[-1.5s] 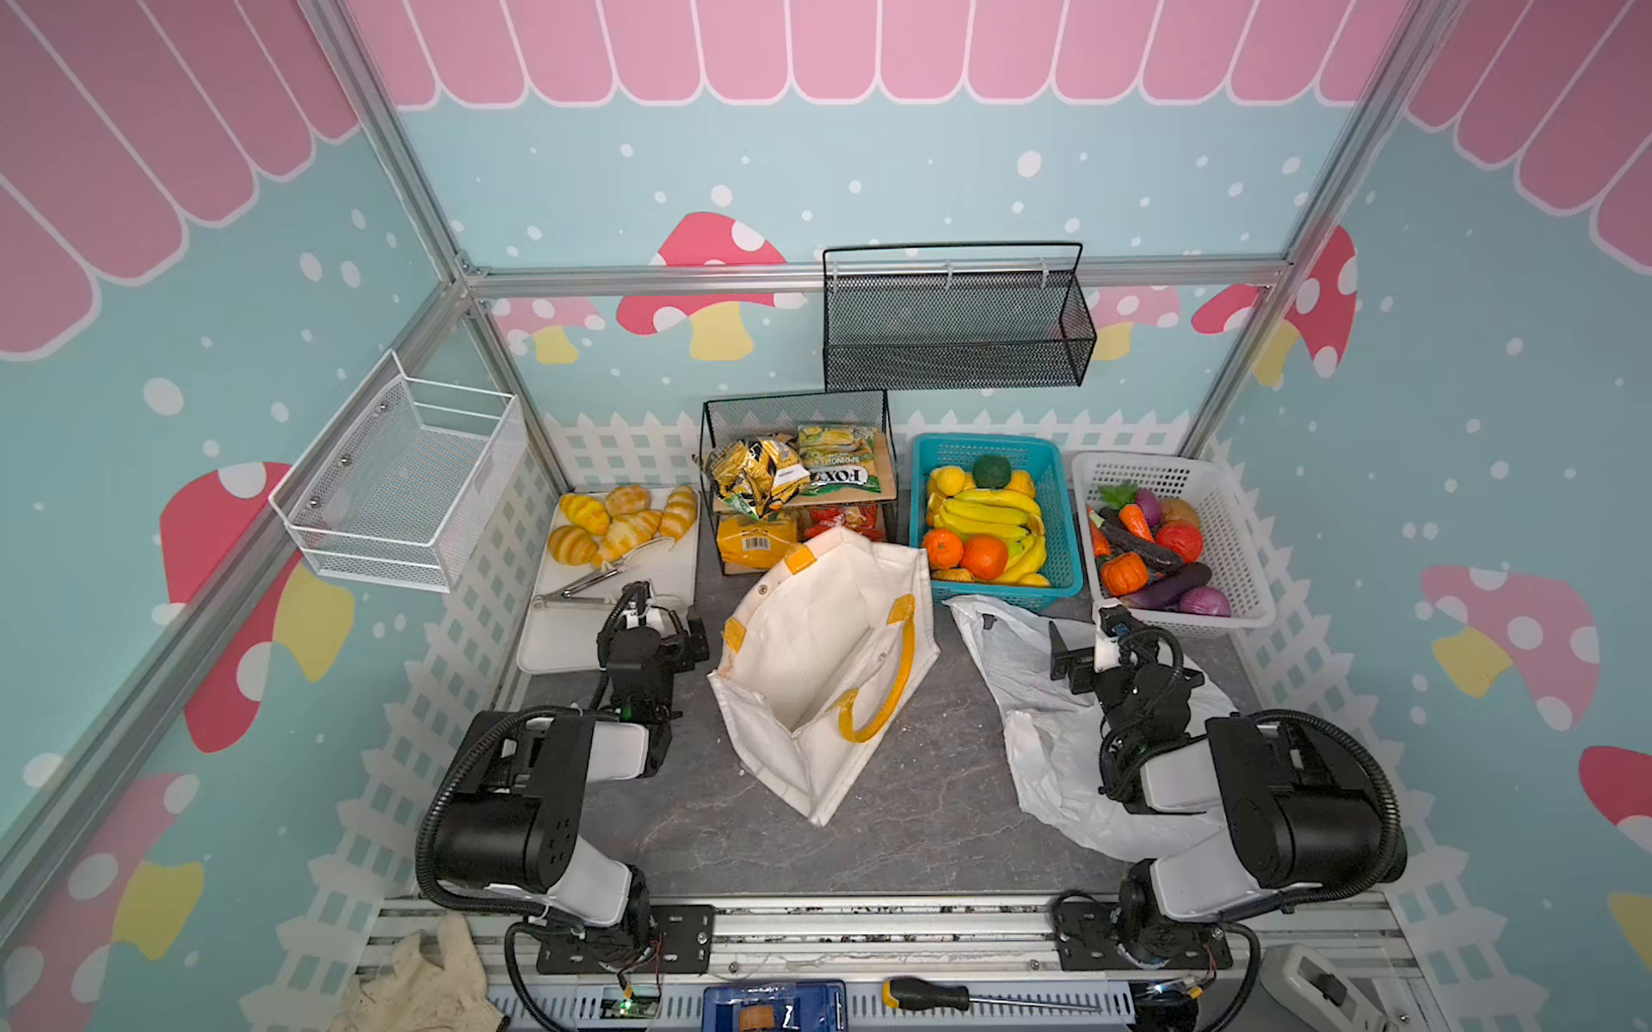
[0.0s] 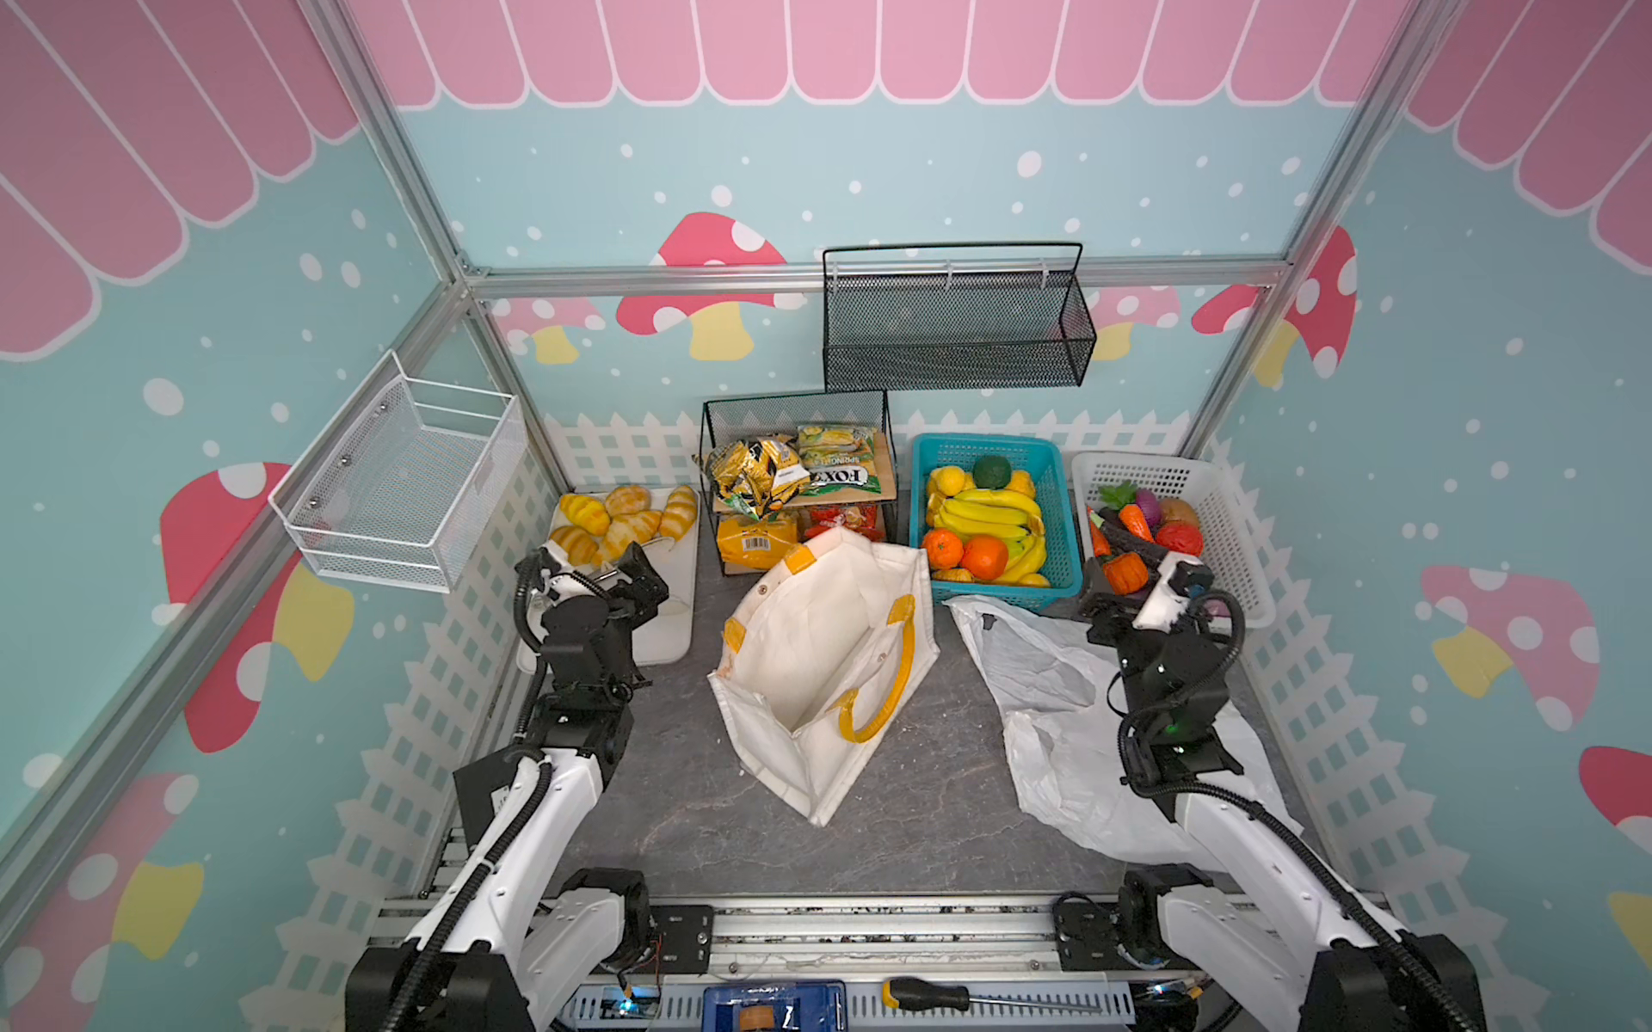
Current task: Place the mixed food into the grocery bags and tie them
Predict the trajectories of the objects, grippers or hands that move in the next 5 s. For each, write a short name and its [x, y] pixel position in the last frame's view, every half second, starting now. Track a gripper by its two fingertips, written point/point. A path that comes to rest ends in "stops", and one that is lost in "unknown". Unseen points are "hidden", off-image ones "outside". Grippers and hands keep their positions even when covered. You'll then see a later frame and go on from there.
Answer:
canvas tote bag with yellow handles: [823, 668] [815, 668] [806, 668] [793, 666] [780, 663] [784, 665] [806, 672] [858, 669] [926, 670] [913, 668] [911, 668]
white plastic bag: [1120, 738] [1120, 738] [1120, 738] [1120, 738] [1120, 738] [1120, 738] [1120, 738] [1135, 745] [1163, 756] stops
robot's left gripper: [582, 579]/[636, 546] [697, 562]/[755, 561] [780, 585]/[786, 586] [738, 594]/[741, 593] [734, 592]/[750, 585] [741, 589]/[743, 588] [764, 594]/[766, 594] [804, 605]/[814, 602] [746, 562]/[779, 554] [724, 497]/[771, 497] [738, 568]/[780, 561]
robot's right gripper: [1091, 561]/[1155, 574] [980, 585]/[1033, 571] [974, 594]/[1026, 580] [1007, 571]/[1066, 563] [984, 567]/[1037, 557] [965, 567]/[1009, 556] [839, 587]/[873, 570] [937, 589]/[942, 587] [973, 595]/[977, 593] [954, 585]/[958, 583] [954, 585]/[958, 583]

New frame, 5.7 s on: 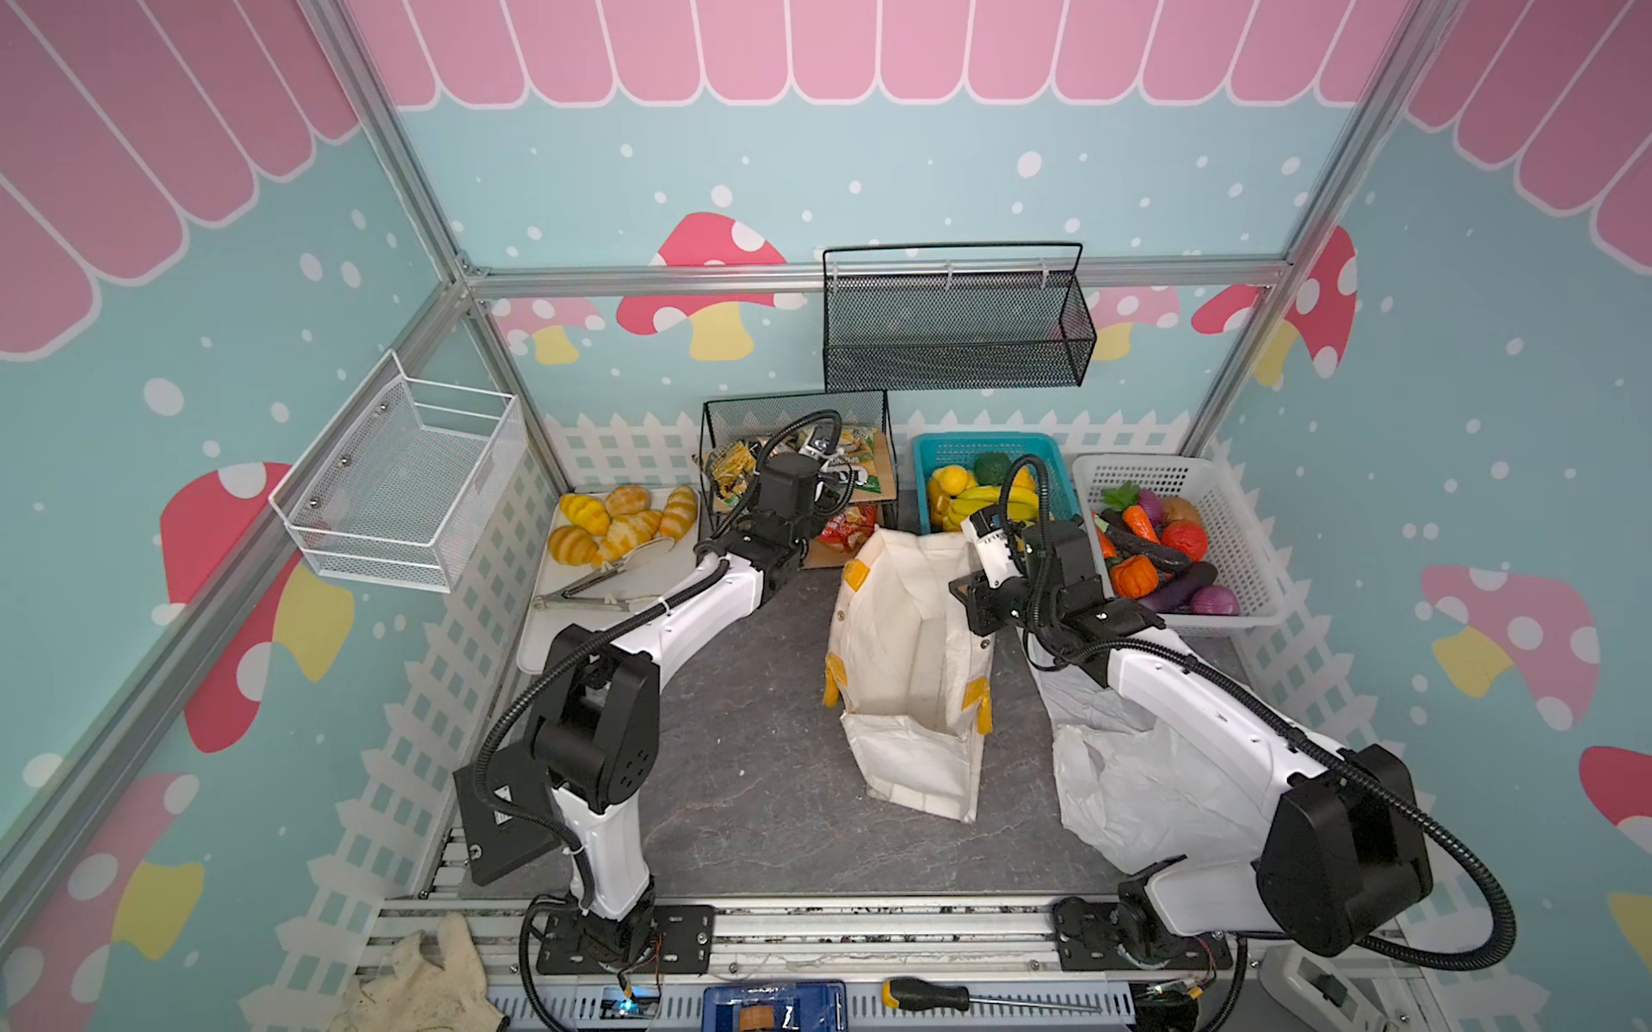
yellow and black snack packet: [756, 472] [756, 463] [758, 445] [781, 458] [831, 533] [881, 607] [903, 632] stops
robot's left gripper: [774, 463]/[818, 483] [791, 453]/[799, 458] [753, 427]/[754, 427] [746, 481]/[748, 481] [876, 588]/[877, 588] [896, 598]/[899, 598] [850, 554]/[890, 554] [775, 492]/[817, 482] [783, 470]/[821, 458] [799, 477]/[826, 466] [815, 474]/[817, 473]

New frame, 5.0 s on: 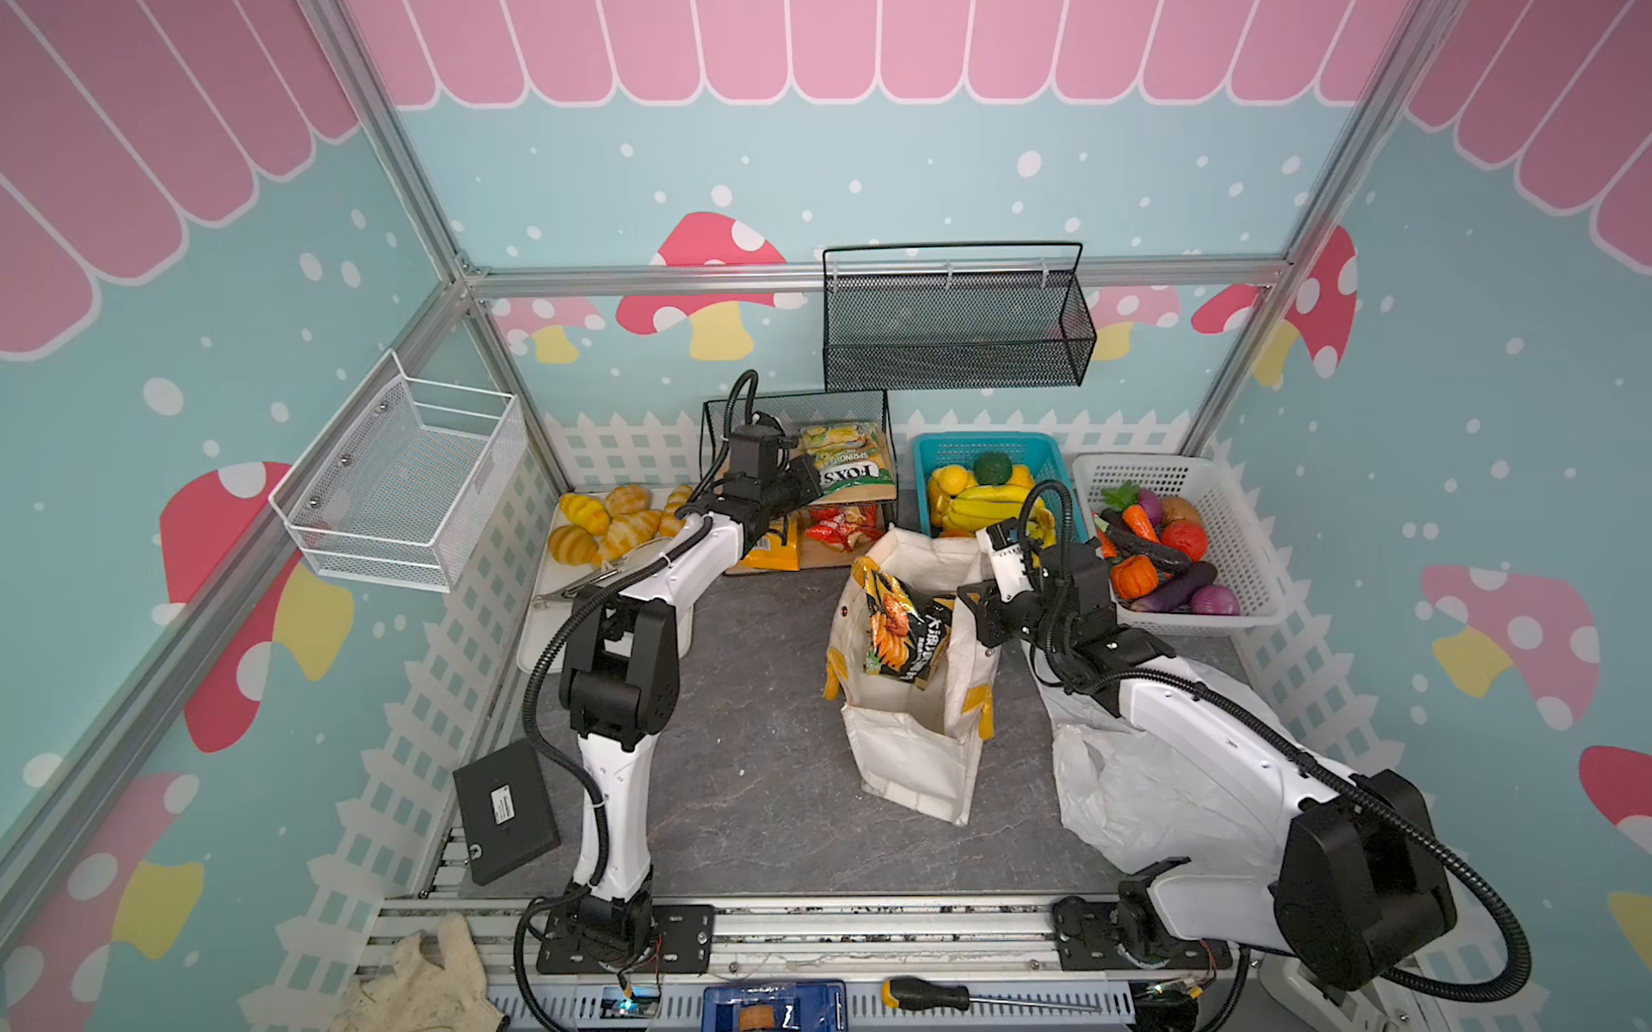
yellow and black snack packet: [901, 624] [901, 624] [901, 626] [903, 635] [903, 642] [903, 645] [901, 640] [928, 656] [928, 664] [915, 659] [908, 652]
green Fox's candy packet: [847, 459] [828, 488] [828, 530] [903, 627] [916, 663] [921, 702] [921, 704] [940, 704] [935, 708] [923, 703] [913, 692]
robot's left gripper: [815, 474]/[817, 473] [781, 472]/[782, 471] [832, 498]/[833, 498] [906, 596]/[907, 597] [909, 636]/[910, 638] [861, 596]/[896, 624] [830, 631]/[850, 634] [867, 645]/[868, 646] [850, 639]/[852, 639] [834, 627]/[842, 627] [806, 618]/[833, 617]

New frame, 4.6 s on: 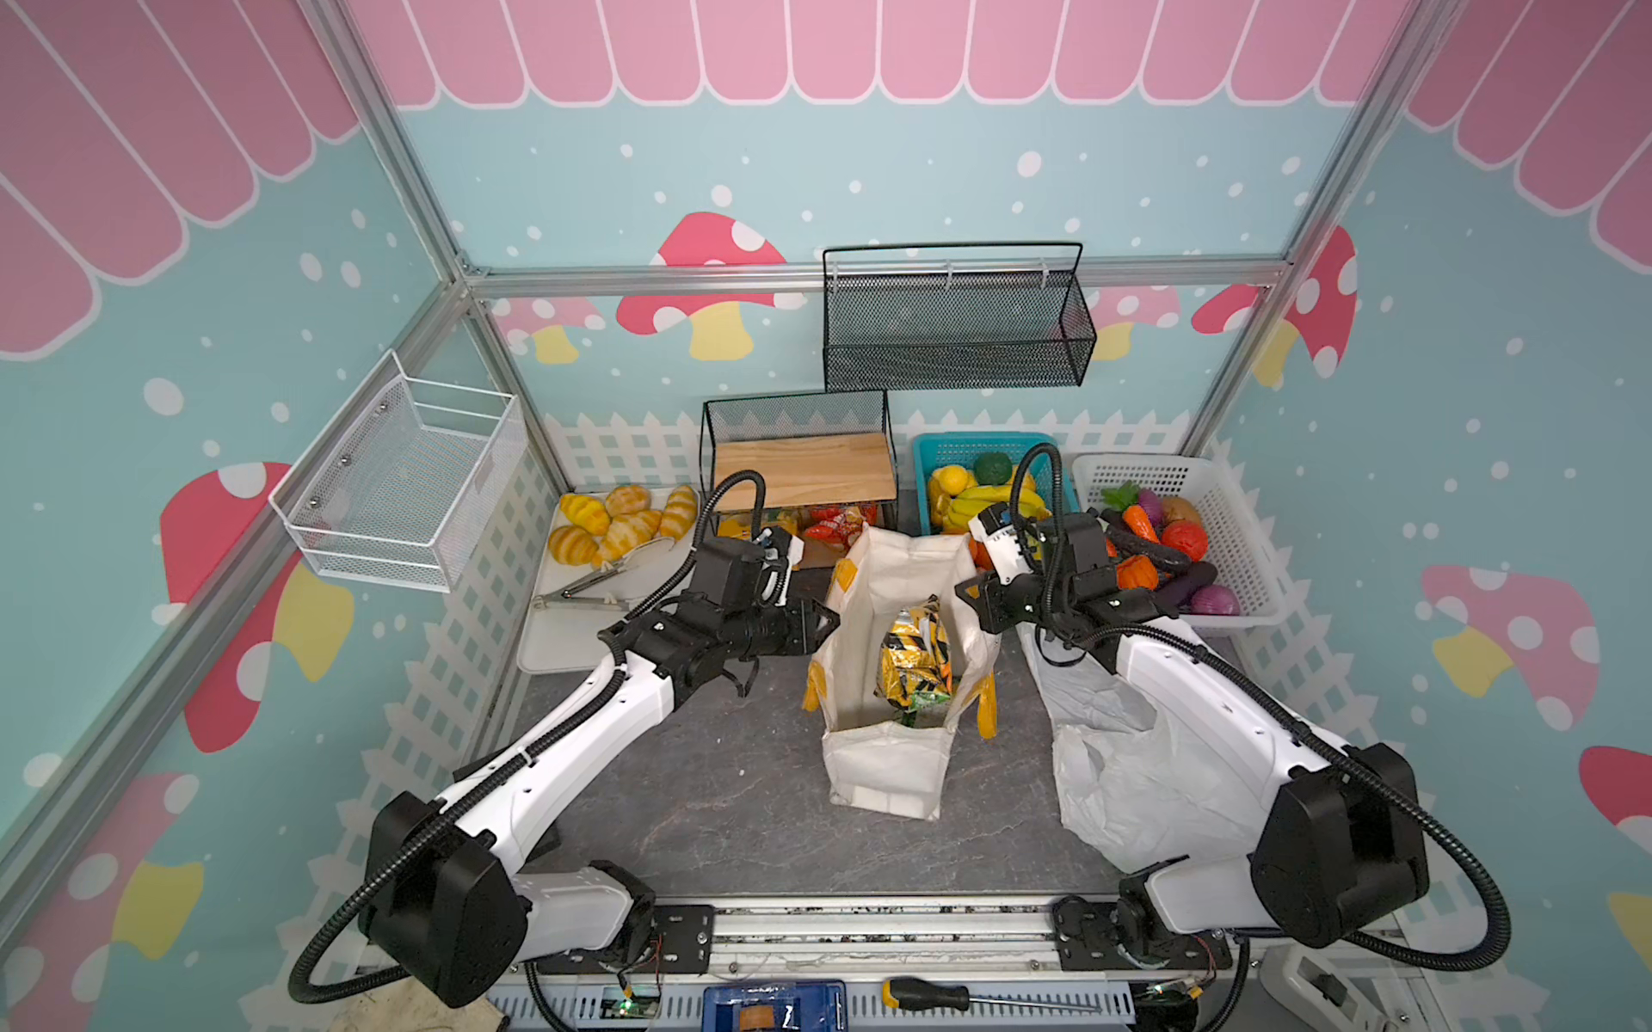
canvas tote bag with yellow handles: [901, 668] [895, 668] [816, 654] [760, 646] stops
yellow and black snack packet: [914, 658] [906, 650] [836, 641] [787, 632] stops
green Fox's candy packet: [921, 702] [910, 688] [837, 677] [787, 667] [780, 663] [780, 663] [780, 663] [780, 663] hidden hidden [780, 663]
white plastic bag: [1167, 759] [1167, 759] [1167, 759] [1167, 759] [1167, 759] [1167, 759] [1165, 759] [1104, 734] [1046, 683] [1028, 645] [1031, 635]
robot's left gripper: [820, 620]/[838, 620] [821, 626]/[848, 627] [748, 615]/[751, 614] [654, 596]/[668, 590] [640, 572]/[670, 561] [704, 557]/[736, 551] [724, 563]/[755, 558] [776, 568]/[813, 574] [874, 618]/[916, 646] [910, 651]/[955, 673] [923, 638]/[969, 652]
robot's right gripper: [958, 588]/[962, 586] [943, 582]/[946, 580] [886, 582]/[889, 581] [867, 561]/[896, 546] [1031, 614]/[1095, 614] [1086, 652]/[1159, 657] [1110, 679]/[1153, 676] [1074, 639]/[1075, 639] [1049, 578]/[1051, 578] [1051, 554]/[1052, 554] [1062, 552]/[1063, 552]

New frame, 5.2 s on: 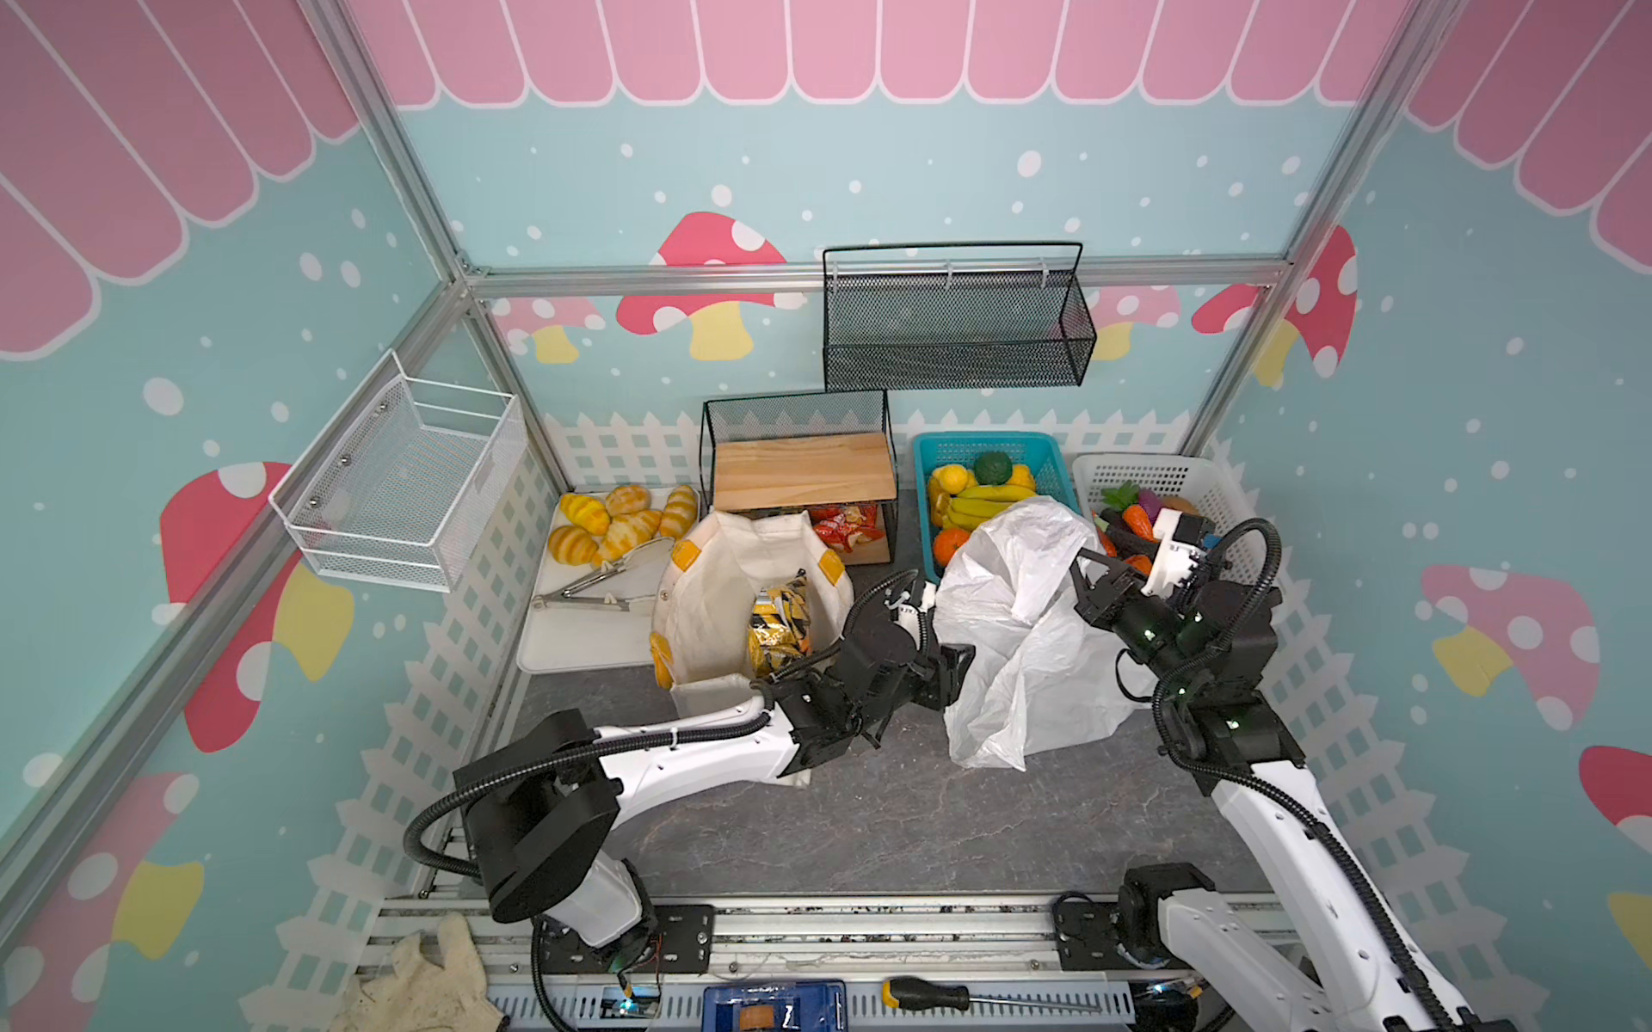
white plastic bag: [1035, 635] [1024, 631] [938, 654] [924, 664] [921, 647] [918, 640] [915, 640] [912, 630] [906, 604] stops
robot's left gripper: [937, 640]/[974, 651] [961, 629]/[962, 630] [906, 604]/[907, 604] [894, 598]/[895, 598] [880, 577]/[881, 577] [879, 577]/[880, 576] [879, 577]/[880, 577] [863, 576]/[864, 576] [818, 556]/[819, 556] [832, 559]/[833, 559] [834, 572]/[835, 572]
robot's right gripper: [1069, 549]/[1070, 549] [1088, 543]/[1090, 544] [997, 582]/[1012, 579] [1031, 599]/[1075, 590] [1029, 660]/[1071, 644] [984, 644]/[1015, 614] [953, 601]/[979, 571] [992, 567]/[993, 566] [1031, 621]/[1032, 620] [1009, 641]/[1041, 615] [1072, 554]/[1131, 551]

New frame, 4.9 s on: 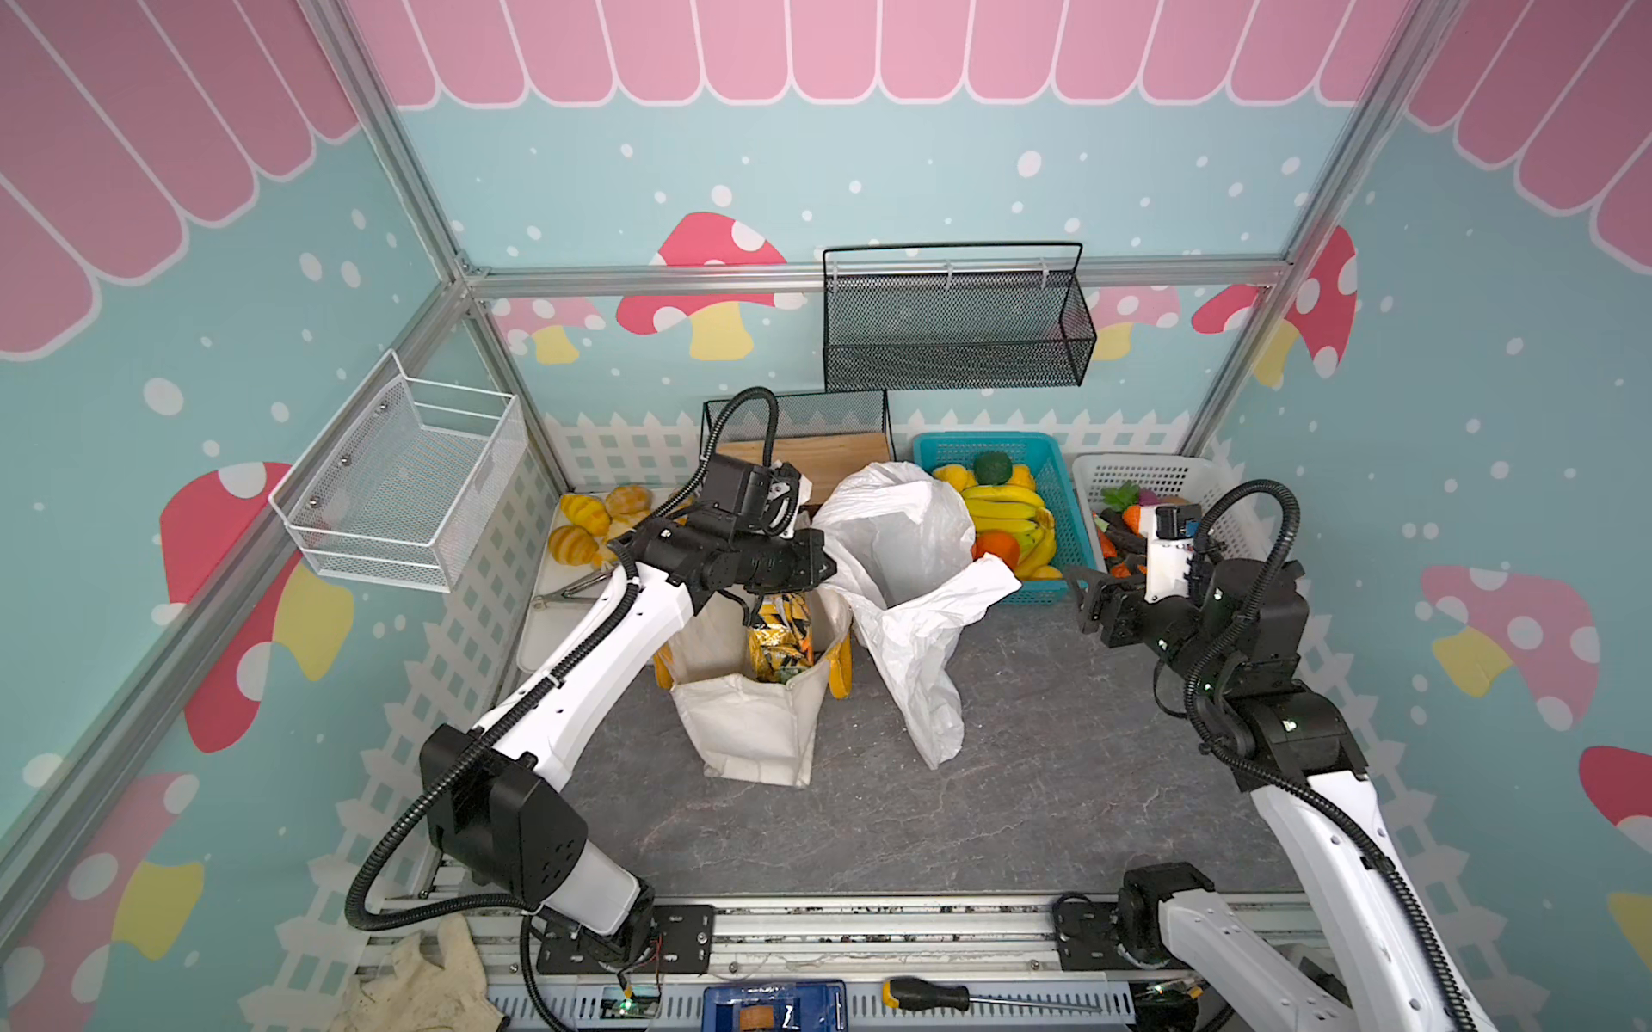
white plastic bag: [909, 593] [914, 599] [914, 601] [914, 601] [906, 599] [910, 601] [911, 601] [911, 601] [911, 601] [919, 645] [911, 655]
orange bell pepper: [1133, 575] hidden [1133, 575] [1133, 578] [1131, 580] [1092, 556] [1038, 545] [978, 540] [919, 534] [960, 617] [929, 617]
robot's right gripper: [1067, 568]/[1123, 560] [1073, 536]/[1128, 540] [1129, 556]/[1179, 568] [1122, 564]/[1167, 575] [1121, 566]/[1151, 573] [1120, 537]/[1149, 544] [981, 538]/[1001, 528] [937, 533]/[949, 519] [905, 532]/[915, 512] [945, 624]/[963, 609] [914, 610]/[931, 592]

